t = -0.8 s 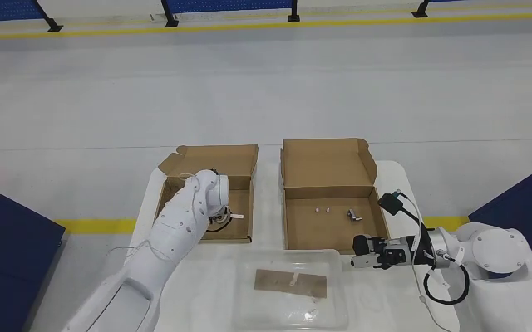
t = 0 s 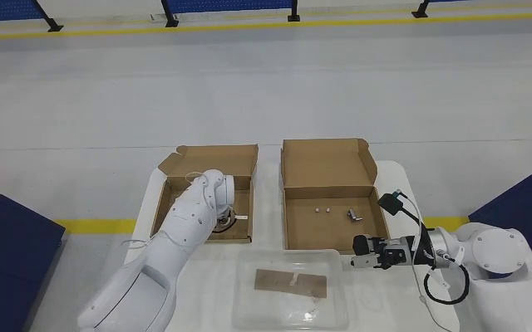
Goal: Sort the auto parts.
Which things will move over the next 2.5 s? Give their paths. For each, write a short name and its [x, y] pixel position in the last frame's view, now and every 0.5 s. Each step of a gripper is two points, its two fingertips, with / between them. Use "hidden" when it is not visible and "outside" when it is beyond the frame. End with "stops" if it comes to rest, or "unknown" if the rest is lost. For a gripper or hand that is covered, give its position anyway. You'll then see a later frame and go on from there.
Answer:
small dark metal part: hidden hidden hidden [240, 203] [248, 216] [253, 223]
robot's left gripper: [217, 219]/[218, 219] [203, 217]/[233, 215] [204, 208]/[244, 202] [207, 213]/[246, 205] [221, 219]/[253, 217] [241, 222]/[263, 228]

